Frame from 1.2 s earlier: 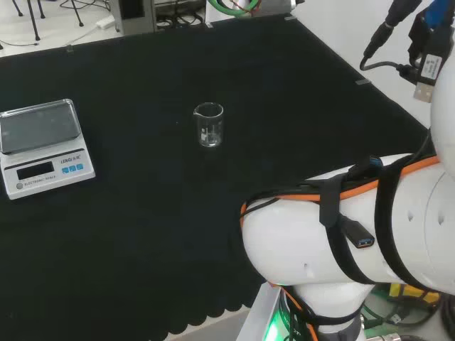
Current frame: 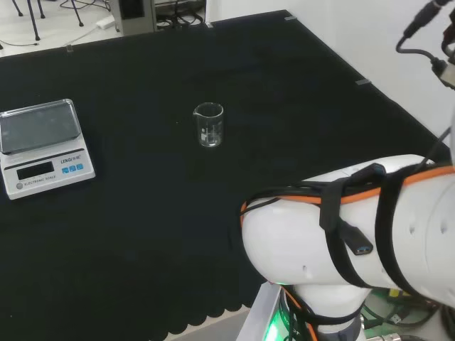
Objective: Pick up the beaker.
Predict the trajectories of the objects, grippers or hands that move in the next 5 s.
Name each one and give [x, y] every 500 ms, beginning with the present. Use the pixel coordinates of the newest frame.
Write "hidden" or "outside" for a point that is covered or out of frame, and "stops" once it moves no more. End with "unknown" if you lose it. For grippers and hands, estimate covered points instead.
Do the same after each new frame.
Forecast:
robot's hand: outside outside [211, 25] [208, 70] [209, 87] [213, 97] [226, 105] [205, 104] [200, 115] [209, 119] [204, 121]

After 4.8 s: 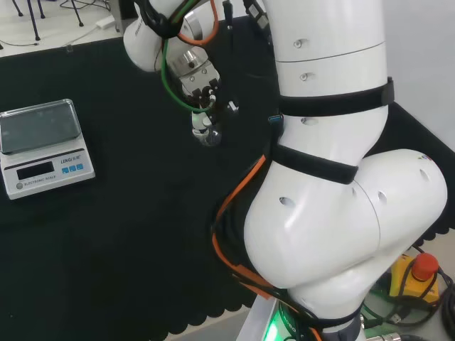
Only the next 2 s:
clear glass beaker: [209, 125] [208, 124] [196, 107] [184, 91] [177, 82]
robot's hand: [204, 121] [202, 121] [200, 112] [189, 89] [146, 66]

